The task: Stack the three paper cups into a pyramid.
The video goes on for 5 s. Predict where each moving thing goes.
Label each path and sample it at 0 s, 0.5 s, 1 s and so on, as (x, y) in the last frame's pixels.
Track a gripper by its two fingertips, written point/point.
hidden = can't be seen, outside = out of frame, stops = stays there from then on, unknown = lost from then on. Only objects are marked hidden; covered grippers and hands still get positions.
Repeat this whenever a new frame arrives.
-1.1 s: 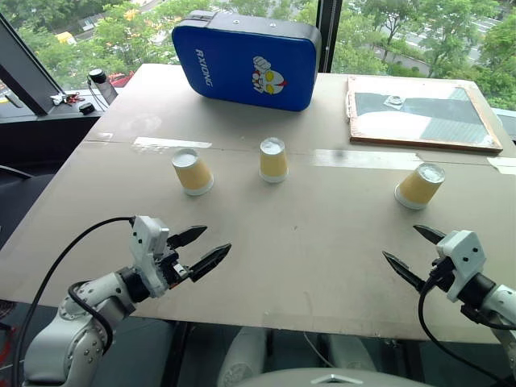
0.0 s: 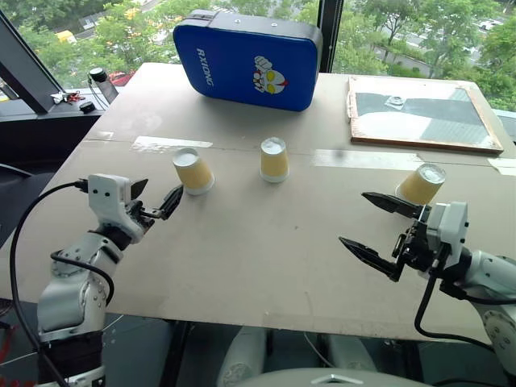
yellow paper cup: (193, 172) (191, 170) (215, 173) (273, 199) (282, 198) stops
yellow paper cup: (419, 186) (419, 186) (419, 186) (419, 186) (419, 186) (419, 186) (419, 186) (419, 186) (391, 193) (357, 201) (322, 209)
left gripper: (148, 179)/(183, 185) (168, 161)/(193, 167) (198, 160)/(215, 168) (259, 181)/(273, 198) (271, 180)/(285, 200) (270, 180)/(286, 206) (257, 184)/(276, 210) (252, 189)/(270, 217) (238, 198)/(255, 230) (219, 209)/(236, 241) (200, 220)/(217, 253)
right gripper: (361, 193)/(339, 237) (361, 190)/(335, 232) (362, 195)/(335, 235) (376, 218)/(347, 255) (406, 233)/(374, 267) (410, 227)/(377, 260) (406, 202)/(373, 231) (434, 174)/(396, 193) (416, 172)/(382, 188) (374, 179)/(349, 198) (332, 186)/(317, 207)

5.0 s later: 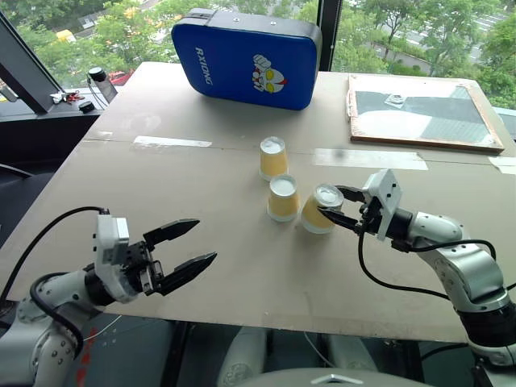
yellow paper cup: (273, 160) (273, 160) (273, 160) (273, 160) (273, 160) (274, 159) (279, 156) (290, 161) (301, 167) (307, 173) (307, 173)
left gripper: (200, 220)/(217, 253) (194, 223)/(213, 256) (193, 207)/(214, 236) (215, 156)/(239, 169) (247, 144)/(266, 160) (263, 147)/(279, 163) (269, 147)/(280, 156) (280, 150)/(292, 163) (290, 153)/(303, 169) (291, 154)/(305, 177) (258, 161)/(275, 190)
right gripper: (332, 186)/(317, 207) (327, 185)/(312, 205) (329, 182)/(310, 214) (373, 183)/(351, 224) (408, 190)/(381, 231) (408, 173)/(387, 218) (408, 184)/(389, 227) (415, 192)/(395, 235) (421, 201)/(400, 243) stops

